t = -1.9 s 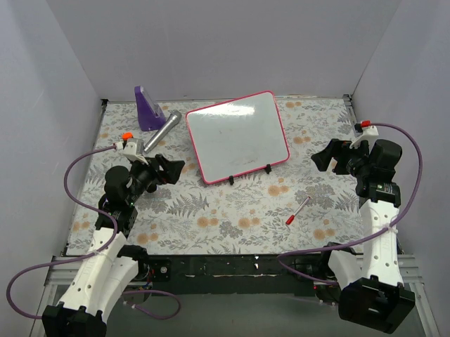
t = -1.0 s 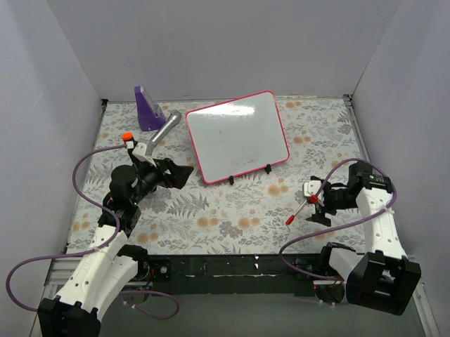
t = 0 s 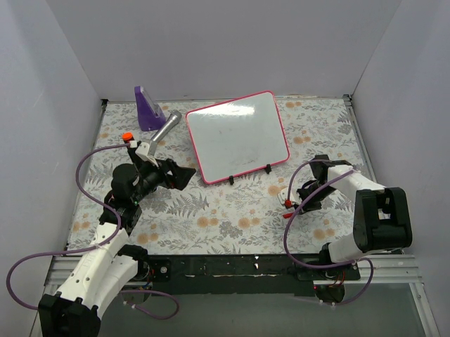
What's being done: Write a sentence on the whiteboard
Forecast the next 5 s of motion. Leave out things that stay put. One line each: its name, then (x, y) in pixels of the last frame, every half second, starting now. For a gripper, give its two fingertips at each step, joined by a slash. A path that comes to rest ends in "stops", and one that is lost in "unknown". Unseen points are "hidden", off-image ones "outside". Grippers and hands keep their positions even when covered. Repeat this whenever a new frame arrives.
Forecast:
white marker pen: (302, 210) (292, 205) (277, 203) (271, 204) (271, 204) (263, 206) (256, 203) (253, 199) stops
red marker cap: (288, 215) (279, 205) (263, 203) (257, 204) (257, 204) (249, 206) (241, 204) (237, 202) stops
robot's left gripper: (176, 163)/(195, 169) (203, 181)/(211, 181) (234, 208)/(245, 200) (249, 209)/(259, 204) (258, 204)/(260, 203) (252, 206)/(254, 206) (239, 204)/(240, 205) (239, 200)/(240, 200) stops
robot's right gripper: (299, 212)/(299, 211) (292, 205)/(292, 205) (270, 202)/(270, 202) (265, 204)/(265, 204) (264, 203)/(264, 203) (266, 213)/(263, 195) (261, 208)/(255, 188) (255, 202)/(252, 194) (253, 202)/(251, 197) (250, 203)/(248, 199) (248, 204)/(246, 200)

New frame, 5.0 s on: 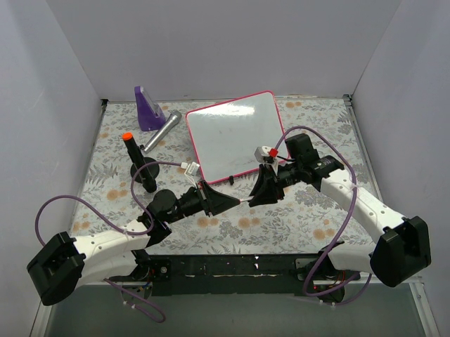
white marker pen: (253, 199) (252, 200) (249, 201) (248, 201) (252, 201) (262, 198) (273, 197) stops
red marker cap: (236, 201) (235, 203) (232, 204) (230, 204) (222, 204) (210, 207) (198, 215) (206, 219) stops
robot's left gripper: (239, 200)/(239, 200) (238, 200)/(239, 201) (235, 202)/(235, 203) (233, 202)/(234, 202) (227, 202)/(228, 202) (210, 206)/(212, 205) (195, 214)/(198, 213) (188, 211)/(201, 208) (183, 168)/(204, 162) (181, 148)/(199, 141) (188, 147)/(204, 145)
robot's right gripper: (248, 204)/(246, 200) (247, 204)/(247, 202) (247, 204)/(246, 202) (247, 203)/(247, 202) (251, 203)/(250, 202) (268, 198)/(268, 197) (276, 200)/(276, 198) (280, 196)/(280, 195) stops

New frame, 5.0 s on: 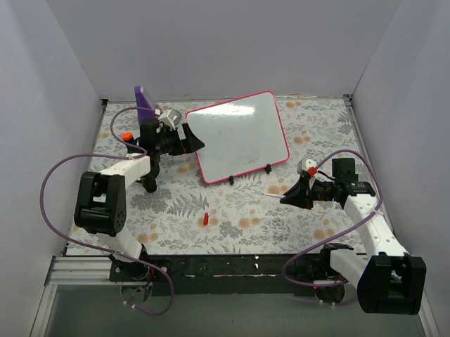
pink-framed whiteboard: (238, 137) (238, 137) (238, 137) (237, 137) (235, 134) (230, 123) (246, 139) (263, 176) (262, 186) (261, 190) (262, 190)
white marker pen: (276, 196) (276, 196) (276, 196) (276, 197) (277, 196) (281, 186) (288, 177) (290, 184) (287, 189) (282, 191) (277, 191)
robot's left gripper: (187, 147)/(203, 144) (194, 147)/(204, 146) (200, 143)/(204, 142) (204, 141)/(204, 141) (202, 139)/(203, 139) (199, 129)/(199, 129) (210, 146)/(210, 146) (229, 180)/(230, 181) (228, 194)/(229, 195) (230, 196)/(231, 196) (231, 196)/(232, 197)
robot's right gripper: (280, 198)/(280, 197) (280, 199)/(280, 197) (279, 199)/(280, 197) (279, 199)/(280, 197) (280, 199)/(280, 198) (284, 190)/(284, 188) (291, 179)/(291, 177) (294, 187)/(294, 185) (291, 191)/(291, 189) (284, 193)/(284, 191) (274, 195)/(274, 193)

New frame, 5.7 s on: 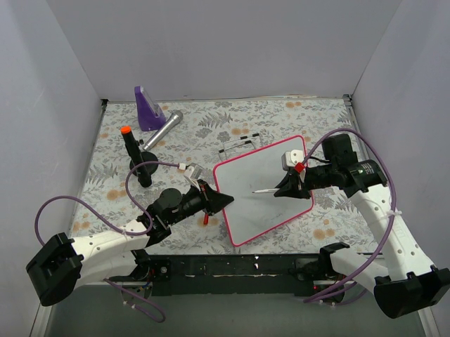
white marker pen: (269, 190) (269, 190) (269, 190) (268, 191) (267, 190) (265, 189) (261, 186) (258, 182) (256, 179) stops
robot's right gripper: (273, 192)/(273, 190) (273, 191)/(273, 189) (272, 192)/(272, 190) (272, 193)/(272, 191) (271, 192)/(271, 190) (269, 191)/(268, 189) (264, 189)/(264, 187) (262, 185)/(261, 182) (259, 181)/(259, 179) stops

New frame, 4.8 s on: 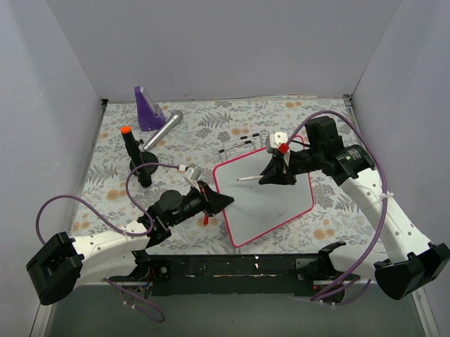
white marker pen: (254, 178) (257, 179) (261, 180) (257, 179) (248, 177) (245, 174) (245, 174) (244, 176) (245, 182) (247, 185) (247, 179)
robot's right gripper: (257, 180)/(257, 178) (261, 181)/(261, 178) (264, 182)/(264, 180) (262, 181)/(262, 179) (252, 179)/(251, 177) (248, 175)/(248, 173) (248, 178)/(248, 176) (247, 179)/(247, 177) (248, 183)/(248, 181) (251, 189)/(251, 187) (251, 181)/(251, 179)

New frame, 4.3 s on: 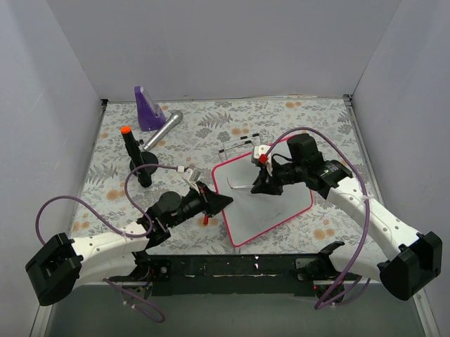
white marker pen: (247, 187) (247, 181) (247, 178) (249, 179) (250, 185) (251, 170) (253, 171) (257, 179) stops
robot's right gripper: (251, 189)/(251, 187) (250, 185)/(251, 183) (251, 176)/(251, 174) (251, 179)/(252, 177) (254, 187)/(254, 186) (253, 174)/(254, 173) (255, 173)/(255, 171) (262, 181)/(262, 179) stops

